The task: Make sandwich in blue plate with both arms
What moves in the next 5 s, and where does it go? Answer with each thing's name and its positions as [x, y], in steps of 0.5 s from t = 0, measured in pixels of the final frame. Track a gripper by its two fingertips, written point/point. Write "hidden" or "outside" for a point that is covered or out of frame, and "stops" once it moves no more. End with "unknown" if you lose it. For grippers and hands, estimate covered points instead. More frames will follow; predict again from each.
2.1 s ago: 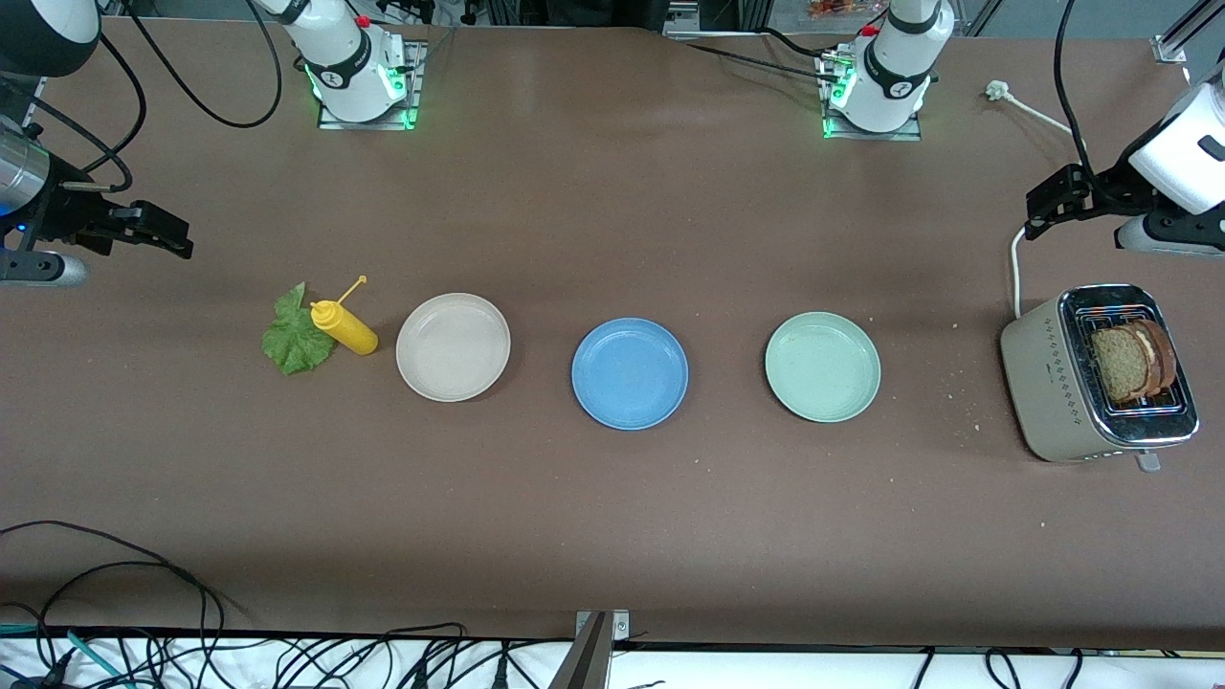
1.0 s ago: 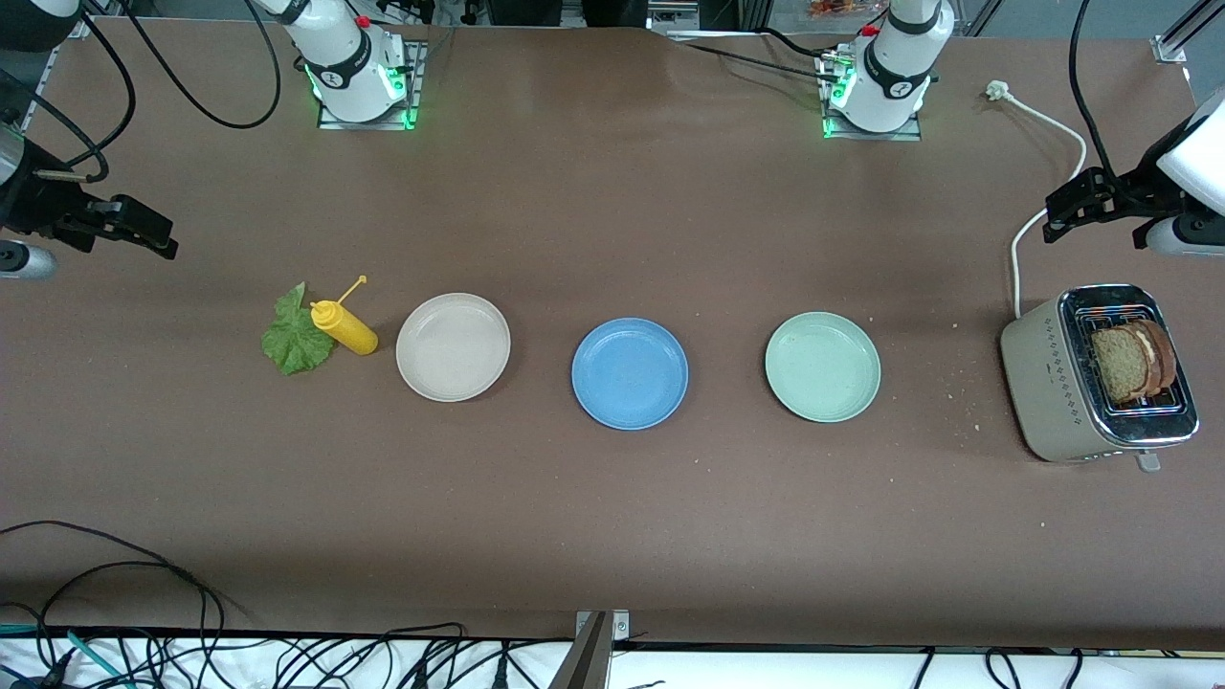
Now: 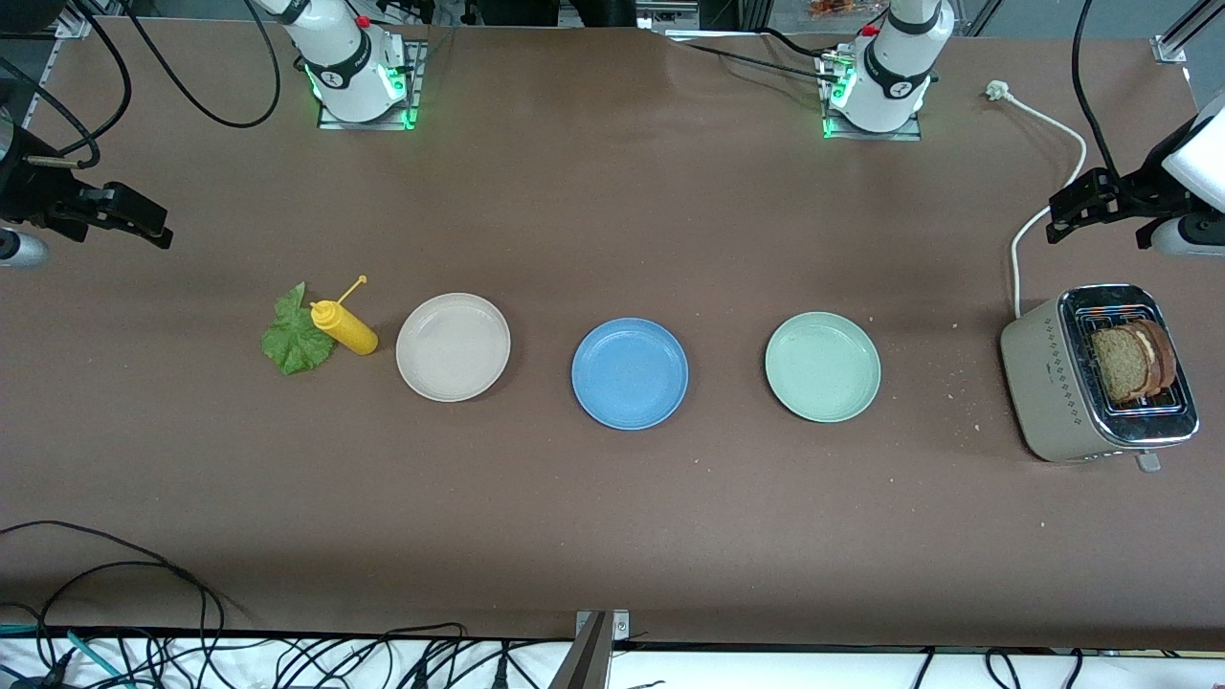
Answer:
robot's left gripper: [1052, 235]/[1136, 239] [1053, 235]/[1137, 240] [1053, 235]/[1137, 240] [1049, 235]/[1133, 240] [1048, 234]/[1133, 239] [1048, 234]/[1133, 239] [1050, 234]/[1134, 239] [1070, 253]/[1154, 255] [1088, 318]/[1163, 313] [1108, 356]/[1176, 349] [1097, 363]/[1160, 354]

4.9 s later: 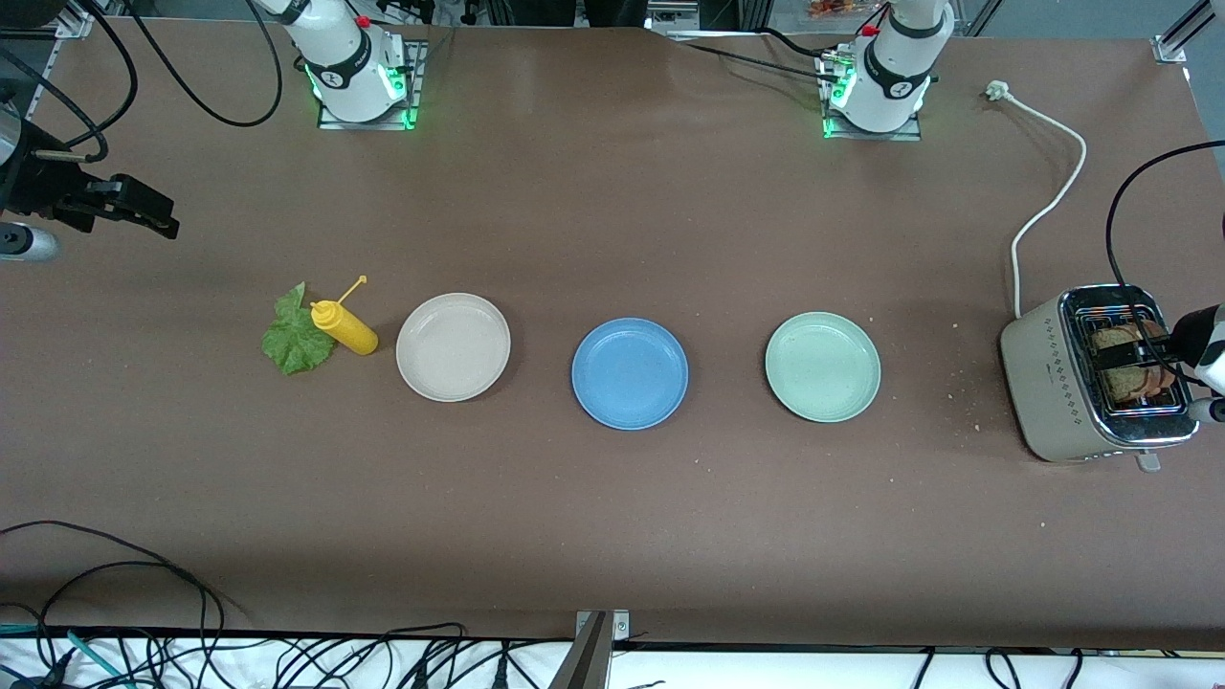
light brown bread slice: [1122, 362] [1122, 362] [1120, 362] [1114, 362] [1116, 355] [1136, 333] [1149, 318] [1086, 318] [972, 325] [848, 332] [713, 335]
robot's left gripper: [1097, 362]/[1160, 354] [1103, 369]/[1165, 362] [1104, 376]/[1165, 369] [1108, 378]/[1132, 376] [1116, 376]/[1124, 375] [1156, 342]/[1162, 342] [1193, 310]/[1200, 310] [1161, 316]/[1168, 317] [1015, 317]/[1022, 318] [867, 334]/[873, 335] [730, 343]/[735, 343]

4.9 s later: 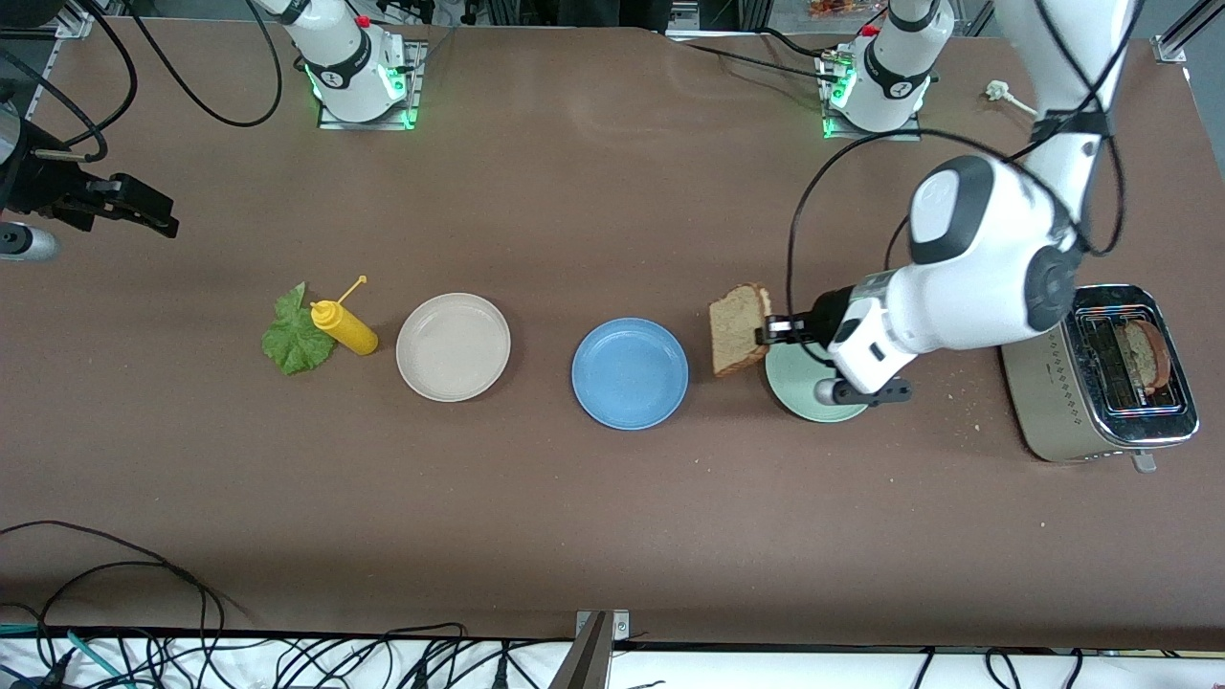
light brown bread slice: [739, 329] [648, 349] [630, 354] [613, 360] [624, 368] [635, 375] stops
robot's left gripper: [755, 336]/[760, 336] [660, 355]/[664, 355] [622, 363]/[626, 363] [619, 367]/[623, 367] [624, 376]/[628, 375] [638, 395]/[669, 391] [666, 414]/[709, 405] [775, 447]/[817, 436] [927, 391]/[983, 386] [1014, 282]/[1086, 278] [1058, 235]/[1136, 227]
robot's right gripper: [93, 224]/[171, 230] [93, 224]/[172, 230] [94, 222]/[172, 229] [95, 222]/[172, 228] [94, 222]/[172, 228] [97, 217]/[175, 223] [82, 210]/[159, 219] [92, 231]/[169, 239] [154, 253]/[224, 257] [201, 299]/[261, 301] [212, 322]/[266, 317]

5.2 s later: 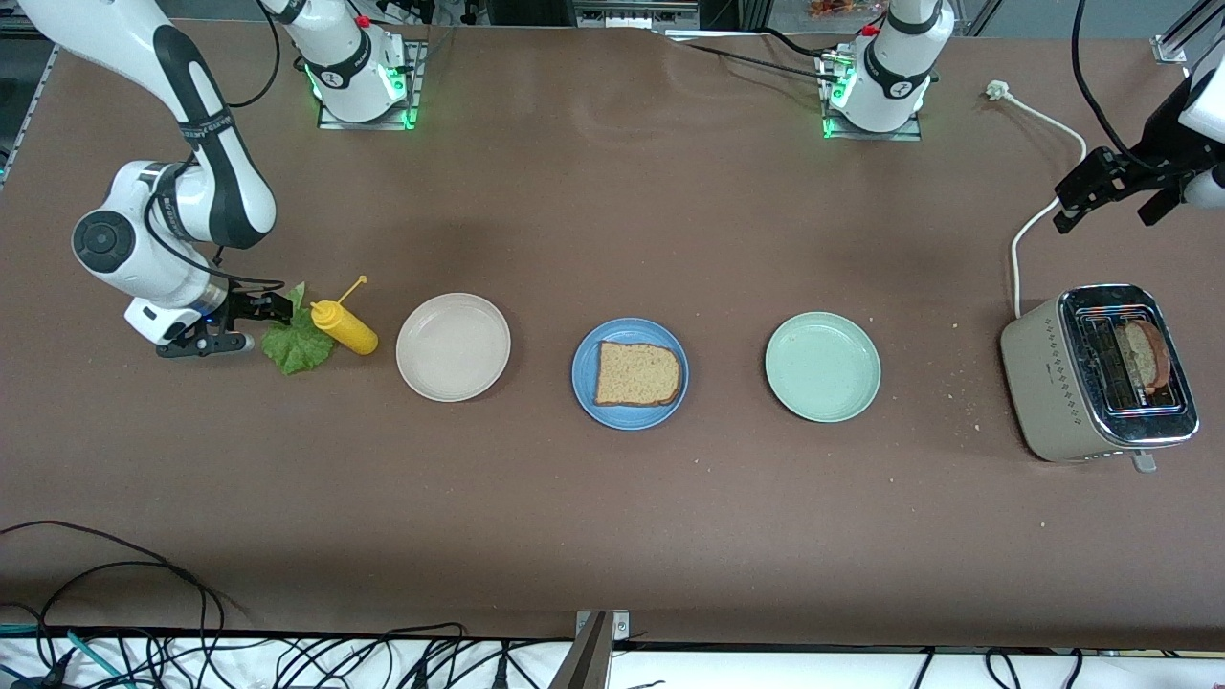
green lettuce leaf: [297, 333] [296, 334] [293, 339] [270, 346] [263, 352] [386, 348] [510, 345] [588, 366] [623, 387] stops
robot's left gripper: [1061, 226]/[1140, 219] [1060, 186]/[1140, 177] [1073, 181]/[1155, 171] [1074, 181]/[1156, 171] [1080, 179]/[1163, 170] [1078, 179]/[1161, 170] [1071, 187]/[1153, 178] [1064, 190]/[1146, 182] [1055, 205]/[1135, 197] [1056, 217]/[1137, 209] [1054, 220]/[1135, 212]
robot's right gripper: [230, 326]/[282, 321] [250, 321]/[299, 317] [279, 327]/[301, 325] [269, 343]/[275, 342] [229, 328]/[235, 328] [311, 312]/[317, 312] [501, 317]/[507, 318] [598, 343]/[603, 345] [618, 362]/[633, 368] [578, 347]/[627, 365] [448, 329]/[510, 333]

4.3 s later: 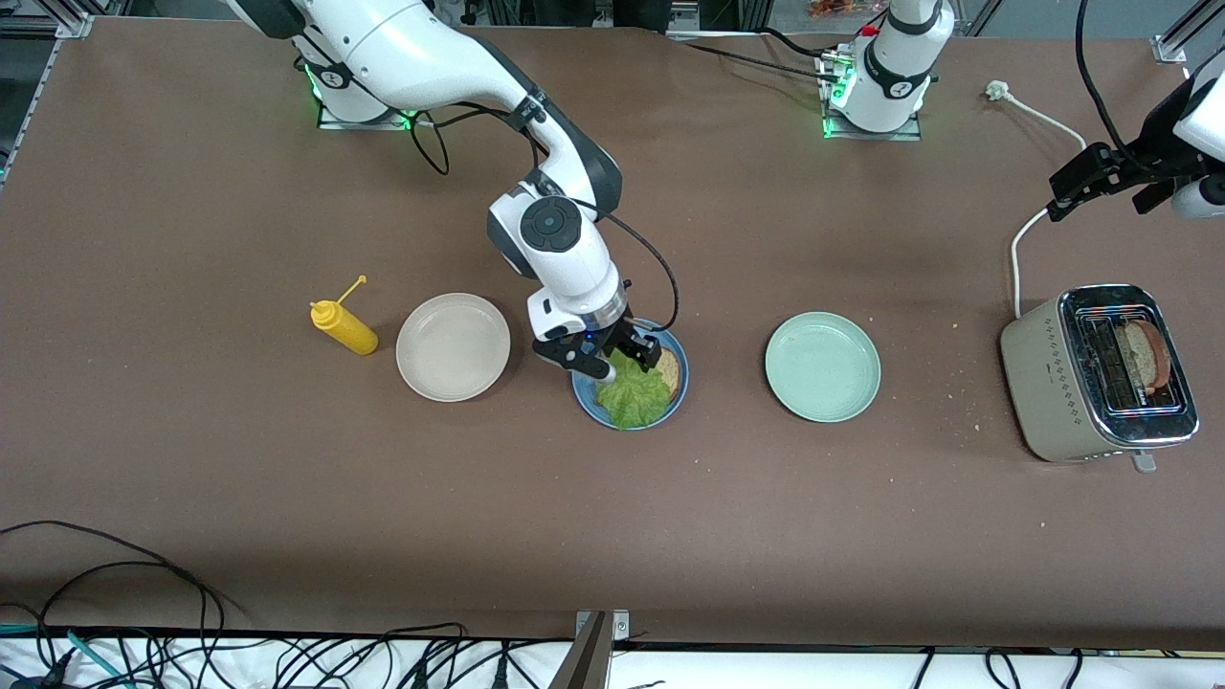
yellow mustard squeeze bottle: [344, 325] [344, 325] [344, 325] [344, 325] [344, 325] [344, 325] [344, 325] [344, 325] [344, 325] [344, 329] [322, 344]
robot's left gripper: [1053, 213]/[1133, 205] [1054, 220]/[1134, 212] [1054, 220]/[1134, 213] [1042, 219]/[1123, 214] [1038, 220]/[1119, 214] stops
robot's right gripper: [612, 355]/[645, 369] [514, 333]/[571, 346] [372, 318]/[438, 312] [233, 279]/[297, 261] [215, 277]/[259, 242] [245, 303]/[273, 258] [286, 330]/[303, 282] [326, 342]/[334, 292] [335, 343]/[340, 295] [342, 335]/[344, 318] [322, 346]/[322, 341]

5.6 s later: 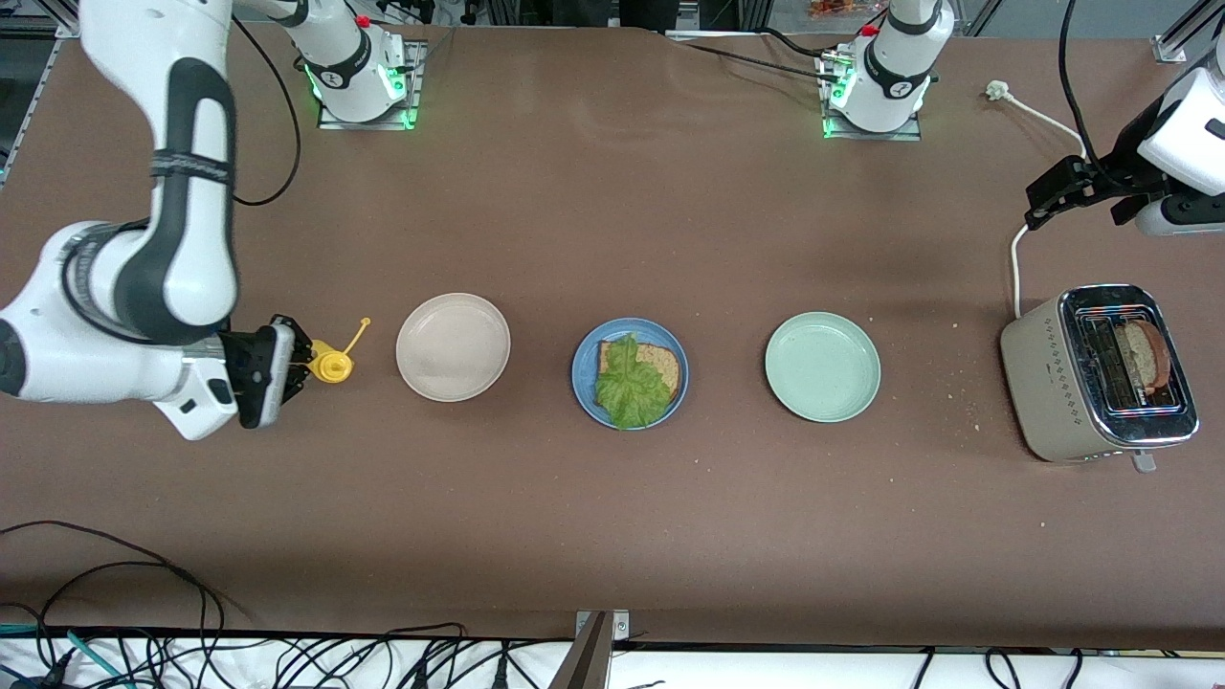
yellow mustard squeeze bottle: [329, 362] hidden [436, 343] [451, 340] [471, 337] [474, 335] [473, 333] hidden [373, 362] [363, 354] [347, 342]
robot's left gripper: [1031, 222]/[1111, 216] [1030, 222]/[1110, 217] [1036, 222]/[1117, 216] [1056, 226]/[1135, 217] [1061, 242]/[1137, 232] [1085, 271]/[1160, 258] [1123, 317]/[1193, 306] [1149, 340]/[1212, 332] [1129, 358]/[1183, 351] [1154, 359]/[1176, 357] [1179, 358]/[1186, 358]
robot's right gripper: [324, 366]/[325, 362] [377, 372]/[378, 369] [436, 353]/[437, 350] [475, 343]/[475, 341] [487, 340]/[487, 338] [495, 340]/[495, 337] [483, 339]/[485, 336] [466, 357]/[469, 352] [394, 369]/[395, 362] [347, 348]/[347, 343] [340, 342]/[339, 337]

